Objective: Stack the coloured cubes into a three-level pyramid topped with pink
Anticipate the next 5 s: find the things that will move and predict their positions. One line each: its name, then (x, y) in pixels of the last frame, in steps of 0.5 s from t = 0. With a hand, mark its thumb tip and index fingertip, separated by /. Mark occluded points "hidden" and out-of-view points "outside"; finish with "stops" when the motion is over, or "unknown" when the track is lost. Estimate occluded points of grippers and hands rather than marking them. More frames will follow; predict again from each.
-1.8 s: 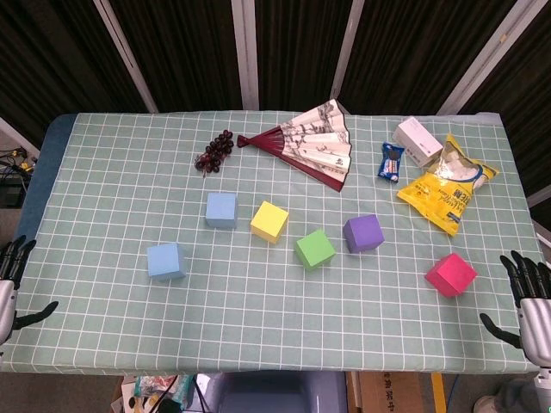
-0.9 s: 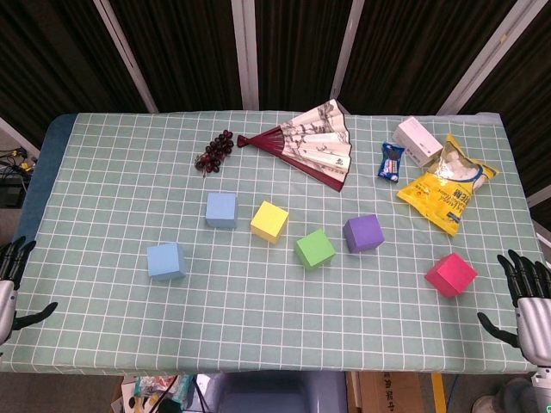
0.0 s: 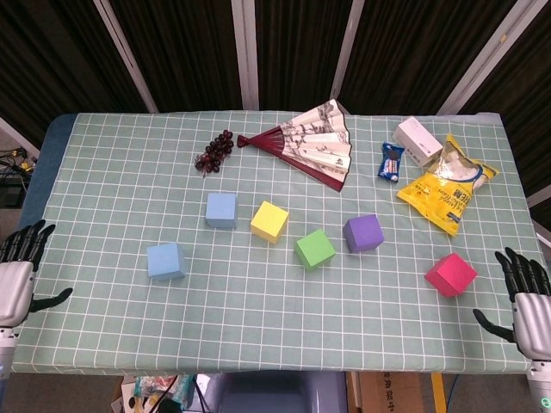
left robot hand: (71, 290)/(54, 226) (117, 253)/(112, 188) (163, 233)/(163, 174) (207, 220)/(213, 165) (237, 229)/(251, 174) (259, 236)/(276, 183) (269, 238)/(288, 188) (274, 234)/(288, 181) (273, 235)/(281, 180) (272, 235)/(277, 179) (272, 234)/(276, 178)
right robot hand: (474, 311)/(496, 253) (478, 311)/(501, 253) (481, 312)/(506, 254) (483, 312)/(509, 255) (482, 312)/(508, 255) (483, 312)/(509, 255) stops

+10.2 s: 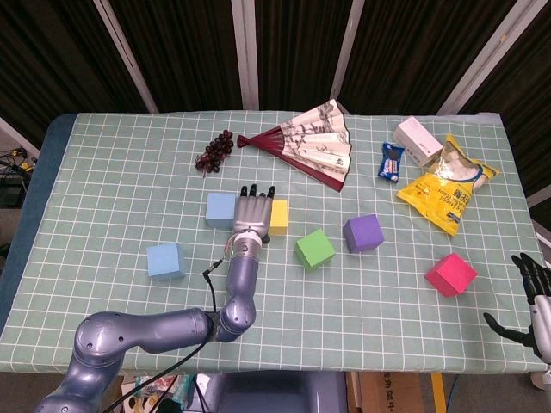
left robot hand: (268, 241)/(273, 187) (270, 238)/(276, 186) (270, 235)/(276, 183) (272, 237)/(279, 187) (273, 239)/(280, 189) (273, 240)/(282, 189) (277, 239)/(284, 185) (248, 239)/(250, 180) (175, 241)/(165, 179) (139, 237)/(120, 172) (137, 235)/(115, 169)
right robot hand: (485, 313)/(512, 256) (485, 314)/(512, 256) (484, 314)/(512, 256) (483, 314)/(511, 256) (483, 314)/(511, 256) (483, 314)/(511, 256) (483, 314)/(511, 256) (478, 307)/(503, 249) (466, 291)/(484, 230) (414, 269)/(411, 209) (342, 278)/(314, 228)

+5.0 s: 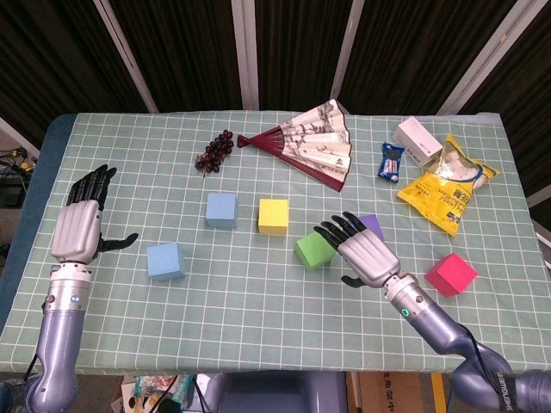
green cube: (314, 250) (314, 250) (314, 250) (319, 255) (321, 245) (319, 234) (318, 223) (317, 218) (311, 218) stops
right robot hand: (342, 278)/(314, 228) (327, 275)/(299, 229) (325, 273)/(298, 228) (323, 270)/(300, 223) (324, 259)/(309, 208) (320, 247)/(310, 197) (317, 236)/(308, 186) (316, 231)/(309, 181) (310, 231)/(303, 181) (306, 231)/(299, 181) (305, 231)/(298, 181)

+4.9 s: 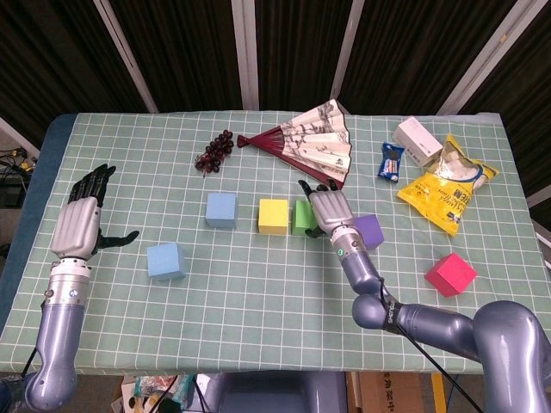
right robot hand: (306, 231)/(299, 181) (303, 231)/(296, 181) (302, 231)/(295, 181) (301, 231)/(295, 181) (301, 233)/(294, 184) (301, 234)/(294, 184) (307, 234)/(302, 184) (325, 247)/(318, 195) (357, 253)/(349, 200) (375, 251)/(367, 201) (364, 247)/(357, 198)

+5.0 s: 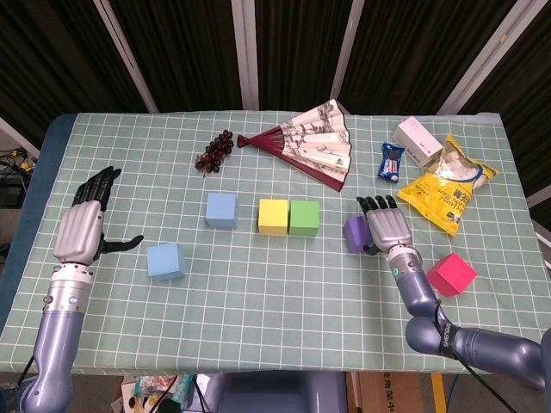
purple cube: (362, 233) (359, 231) (360, 230) (352, 225) (342, 222) (338, 220) stops
right robot hand: (364, 247)/(357, 198) (356, 244)/(349, 195) (358, 244)/(355, 194) (351, 239)/(349, 189) (341, 236)/(339, 188) (337, 233)/(337, 186) (336, 232)/(336, 184) (334, 233)/(333, 185) (333, 233)/(331, 185) (332, 235)/(330, 186) (337, 239)/(335, 191)

